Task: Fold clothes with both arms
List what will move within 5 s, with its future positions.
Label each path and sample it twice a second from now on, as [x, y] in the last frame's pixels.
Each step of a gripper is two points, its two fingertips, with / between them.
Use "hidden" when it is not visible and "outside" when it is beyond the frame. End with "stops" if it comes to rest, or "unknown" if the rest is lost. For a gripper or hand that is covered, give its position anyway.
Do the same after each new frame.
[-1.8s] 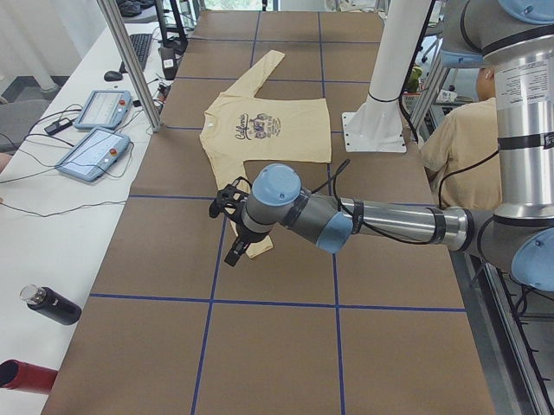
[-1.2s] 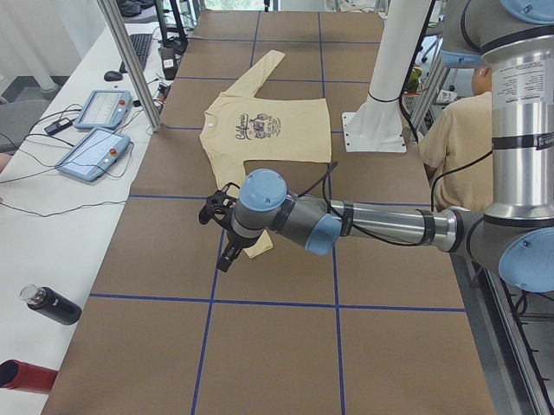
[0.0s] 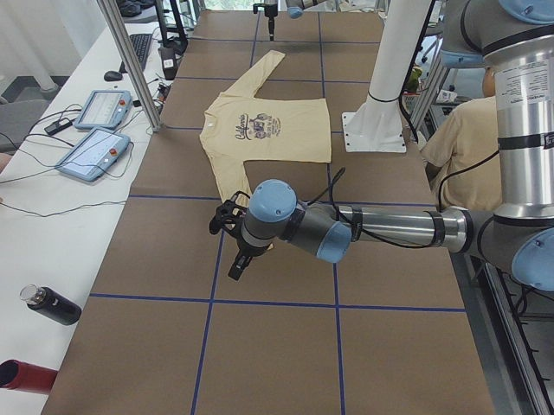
robot's left gripper: [236, 273]/[252, 246] [236, 272]/[252, 245] [235, 271]/[252, 245] [235, 271]/[252, 245] [235, 269]/[252, 243] [235, 266]/[252, 239] [235, 264]/[252, 238] [238, 262]/[255, 236] [241, 261]/[258, 236] stops
robot's right gripper: [272, 42]/[273, 38] [269, 49]/[270, 44] [270, 52]/[271, 47] [271, 54]/[272, 49] [271, 55]/[272, 51] [271, 55]/[272, 53] [270, 52]/[270, 51] [254, 49]/[254, 49] [237, 83]/[237, 83] [217, 109]/[217, 109] [221, 128]/[222, 128]

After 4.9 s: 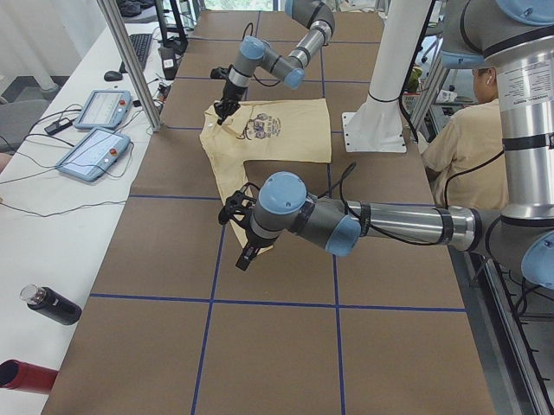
robot's left gripper: [243, 263]/[260, 237] [245, 264]/[261, 238] [253, 255]/[267, 228] [250, 251]/[261, 226] [247, 257]/[256, 236] [240, 259]/[248, 242] [245, 260]/[252, 244] [250, 259]/[256, 247] [252, 258]/[255, 250] [257, 232]/[257, 232] [256, 148]/[256, 147]
robot's right gripper: [220, 125]/[220, 125] [224, 135]/[225, 135] [214, 135]/[226, 133] [217, 115]/[232, 113] [226, 91]/[240, 90] [237, 82]/[249, 82] [241, 80]/[253, 79] [242, 79]/[253, 78] [243, 79]/[253, 77] [244, 78]/[255, 76] [248, 70]/[257, 66]

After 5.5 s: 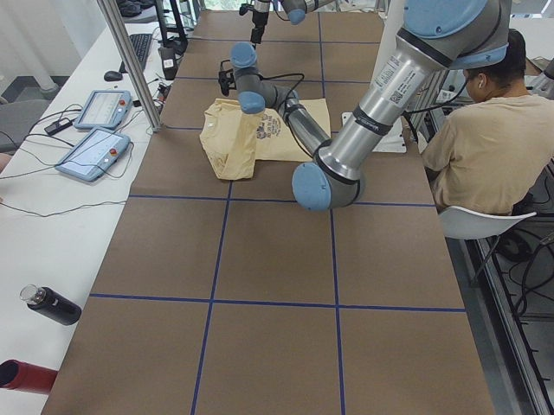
robot's left gripper: [252, 99]/[252, 99] [226, 76]/[226, 76] [225, 76]/[225, 76] [227, 78]/[226, 75] [237, 88]/[232, 71] [245, 109]/[243, 91] [243, 119]/[240, 101] stops
robot's right gripper: [254, 51]/[259, 45] [260, 48]/[264, 41] [261, 48]/[264, 41] [260, 49]/[264, 42] [263, 65]/[270, 60] [287, 84]/[297, 81] [305, 96]/[316, 92] [308, 100]/[319, 96] [311, 102]/[322, 97] [314, 104]/[323, 99] [318, 103]/[321, 101]

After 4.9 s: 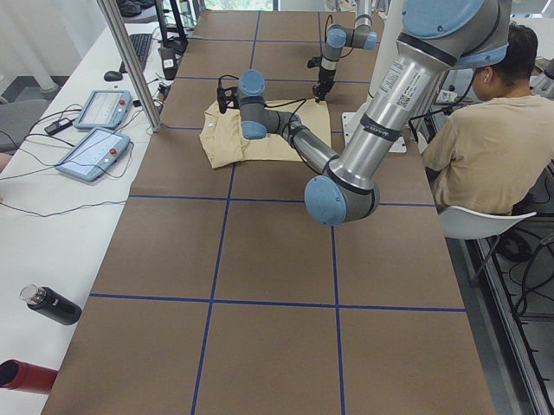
yellow long-sleeved printed shirt: [263, 131] [266, 130] [267, 129] [269, 128] stops
robot's left gripper: [243, 121]/[241, 102] [247, 128]/[244, 109] [277, 147]/[271, 128] [318, 158]/[309, 143] [337, 160]/[328, 147] [338, 161]/[330, 149] [337, 160]/[331, 152] [335, 159]/[332, 156] [334, 156]/[334, 156] [341, 151]/[341, 151] [336, 133]/[336, 133]
robot's right gripper: [316, 103]/[322, 101] [322, 98]/[322, 98] [325, 96]/[325, 96] [326, 97]/[326, 97] [326, 97]/[326, 97] [326, 97]/[326, 97] [326, 96]/[327, 96] [326, 96]/[327, 96] [328, 97]/[329, 97] [336, 96]/[336, 96] [327, 84]/[328, 84]

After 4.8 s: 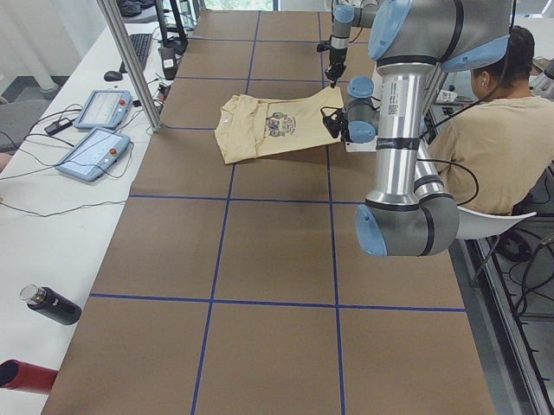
yellow long-sleeved printed shirt: [274, 124] [266, 125] [258, 126] [251, 126] [248, 127] stops
robot's left gripper: [342, 141]/[342, 141] [315, 124]/[315, 123] [280, 124]/[280, 124] [252, 128]/[252, 128] [228, 138]/[228, 138] [219, 149]/[219, 149] [216, 156]/[216, 155] [215, 157]/[213, 147] [215, 151]/[213, 141] stops
robot's right gripper: [333, 89]/[333, 89] [313, 82]/[313, 82] [277, 76]/[277, 76] [247, 75]/[247, 75] [225, 88]/[225, 88] [224, 98]/[224, 98] [223, 100]/[223, 99] [217, 95]/[225, 90] [240, 88]/[252, 83] [266, 99]/[278, 96] [269, 101]/[282, 99]

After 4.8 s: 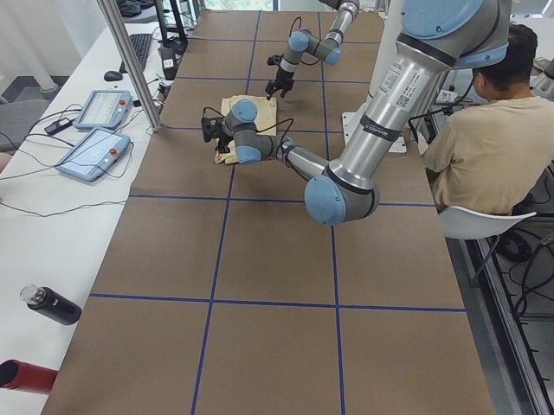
yellow long-sleeved printed shirt: [248, 129] [248, 129] [248, 129] [252, 128] [271, 123] [290, 118] [304, 114] stops
robot's left gripper: [217, 150]/[215, 139] [218, 149]/[216, 138] [218, 153]/[216, 142] [219, 155]/[217, 145] [220, 149]/[218, 138] [229, 138]/[227, 126] [239, 132]/[237, 121] [265, 136]/[260, 124] [292, 147]/[287, 136] [301, 150]/[295, 139] [305, 149]/[300, 141]
robot's right gripper: [269, 101]/[281, 98] [268, 102]/[281, 99] [268, 102]/[279, 100] [272, 101]/[273, 101] [280, 92]/[281, 92] [320, 90]/[320, 90] [346, 93]/[349, 90] [314, 83]/[326, 76] [275, 74]/[287, 68] [267, 78]/[279, 73] [267, 78]/[279, 73]

